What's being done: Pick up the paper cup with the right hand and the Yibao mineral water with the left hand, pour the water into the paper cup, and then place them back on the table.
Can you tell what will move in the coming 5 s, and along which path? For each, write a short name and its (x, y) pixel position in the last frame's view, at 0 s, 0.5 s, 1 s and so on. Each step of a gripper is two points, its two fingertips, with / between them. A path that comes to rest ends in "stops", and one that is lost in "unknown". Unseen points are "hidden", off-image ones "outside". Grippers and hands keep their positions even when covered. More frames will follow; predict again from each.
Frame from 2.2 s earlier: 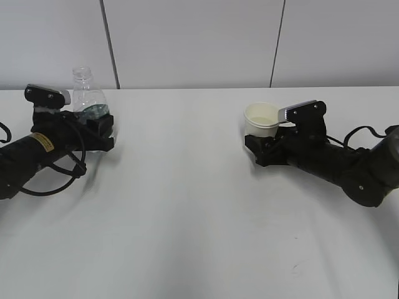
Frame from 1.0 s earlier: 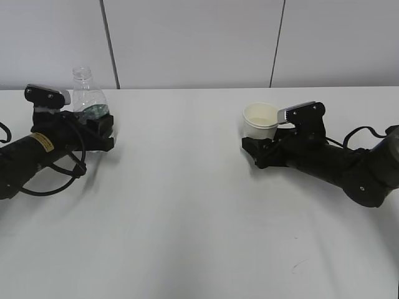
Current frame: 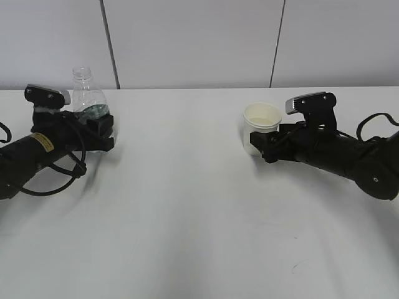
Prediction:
robot's left gripper: (99, 117)/(111, 120) (99, 117)/(111, 120) (99, 117)/(111, 120) (99, 117)/(112, 120) (95, 116)/(117, 120) (88, 99)/(111, 103) (79, 77)/(103, 82) (53, 49)/(81, 50) (20, 44)/(53, 42) (6, 63)/(40, 59) (7, 69)/(39, 66)
robot's right gripper: (255, 139)/(280, 131) (253, 144)/(275, 137) (267, 145)/(292, 138) (267, 139)/(291, 132) (277, 123)/(303, 116) (278, 121)/(304, 114) (280, 111)/(307, 105) (281, 81)/(310, 76) (291, 57)/(322, 53) (308, 67)/(341, 64) (323, 78)/(357, 75)

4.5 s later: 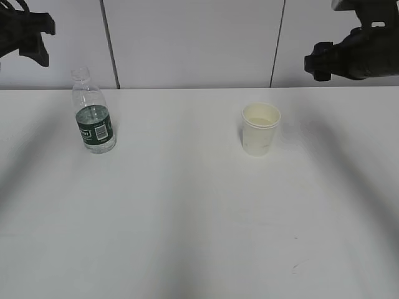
robot's left gripper: (7, 63)/(40, 58) (6, 69)/(38, 65) (3, 84)/(36, 82) outside/(31, 92) outside/(26, 97) outside/(24, 88) outside/(30, 88) outside outside outside outside
robot's right gripper: (308, 67)/(340, 63) (322, 77)/(357, 74) (318, 95)/(354, 94) (314, 59)/(352, 60) (307, 58)/(344, 57) (297, 71)/(333, 70) (326, 68)/(369, 68) outside outside outside outside

